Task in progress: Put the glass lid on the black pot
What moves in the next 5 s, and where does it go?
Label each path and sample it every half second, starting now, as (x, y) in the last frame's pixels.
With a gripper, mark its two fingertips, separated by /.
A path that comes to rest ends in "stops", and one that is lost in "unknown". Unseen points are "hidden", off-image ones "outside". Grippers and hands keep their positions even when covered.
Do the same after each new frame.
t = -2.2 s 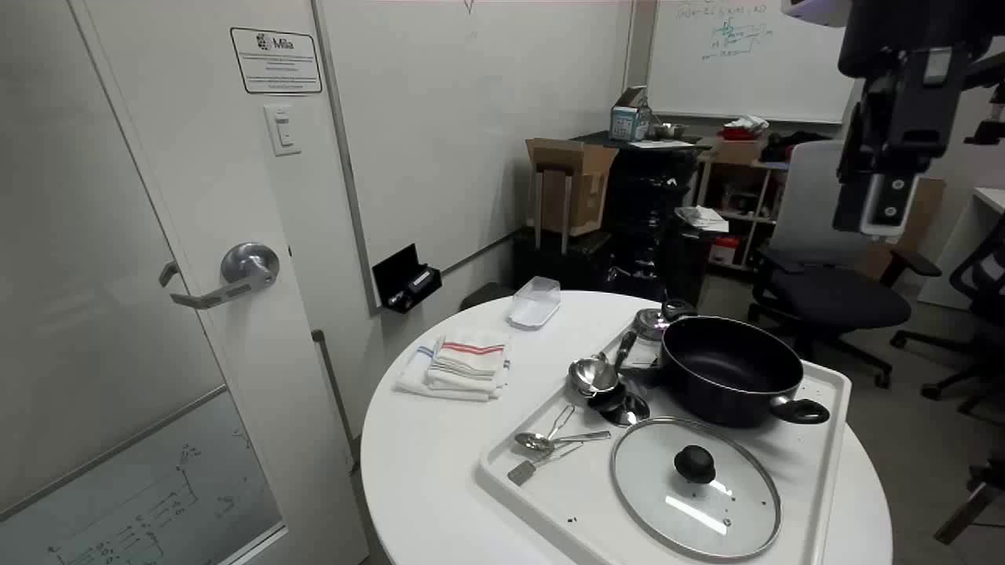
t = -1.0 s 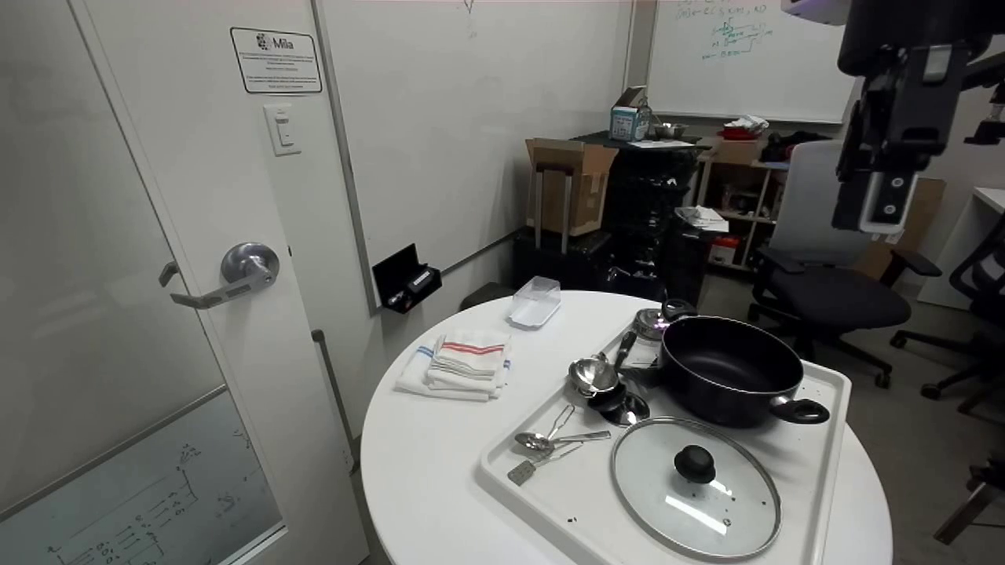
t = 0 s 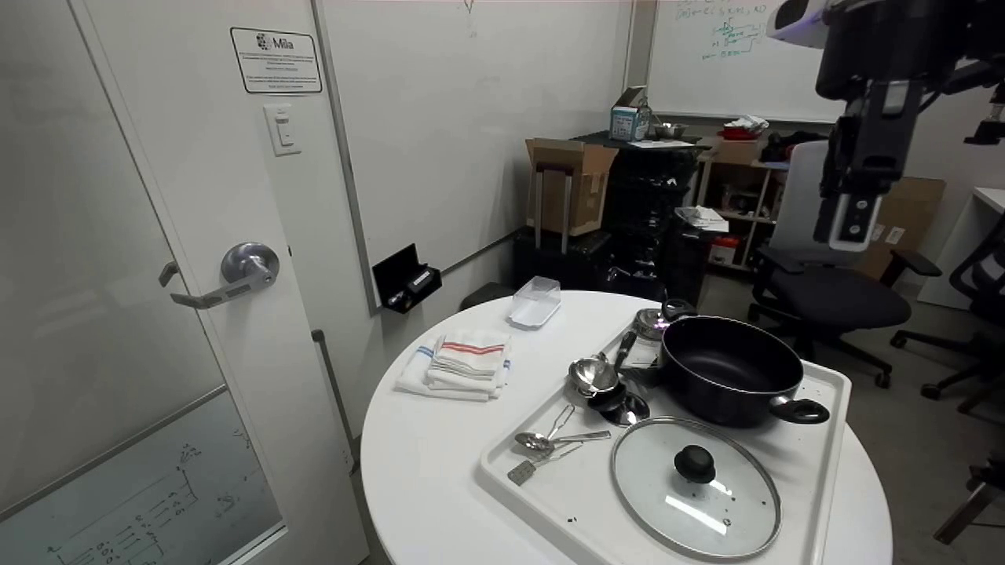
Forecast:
glass lid with black knob: (696, 487) (696, 487) (696, 487) (696, 487) (696, 487) (696, 487) (696, 487) (694, 485) (694, 488) (699, 490) (703, 462)
gripper: (826, 239)/(844, 246) (759, 282)/(750, 299) (734, 330)/(715, 357) (732, 372)/(711, 404) (724, 400)/(704, 433) (713, 423)/(693, 458) (709, 437)/(691, 474) (698, 450)/(687, 471) (696, 452)/(686, 472) (700, 455)/(691, 476) (707, 429)/(698, 448)

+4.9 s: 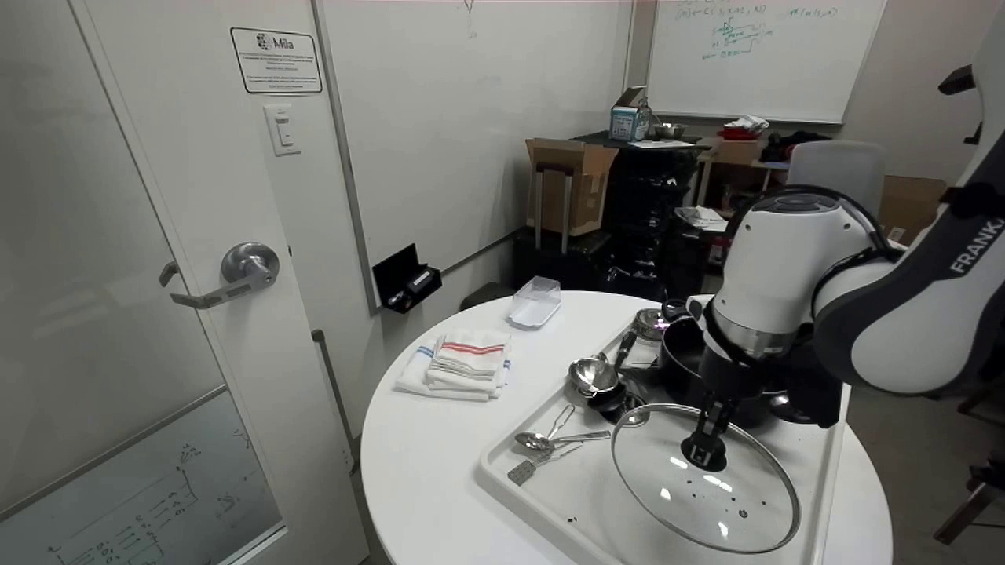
glass lid with black knob: (703, 477) (700, 422) (703, 385) (710, 357) (709, 348) (710, 349) (717, 349) (724, 349) stops
gripper: (706, 438)/(697, 459) (705, 391)/(694, 407) (712, 348)/(696, 360) (721, 330)/(702, 337) (721, 325)/(699, 329) (721, 329)/(698, 332) (728, 328)/(704, 330) (735, 331)/(711, 332) stops

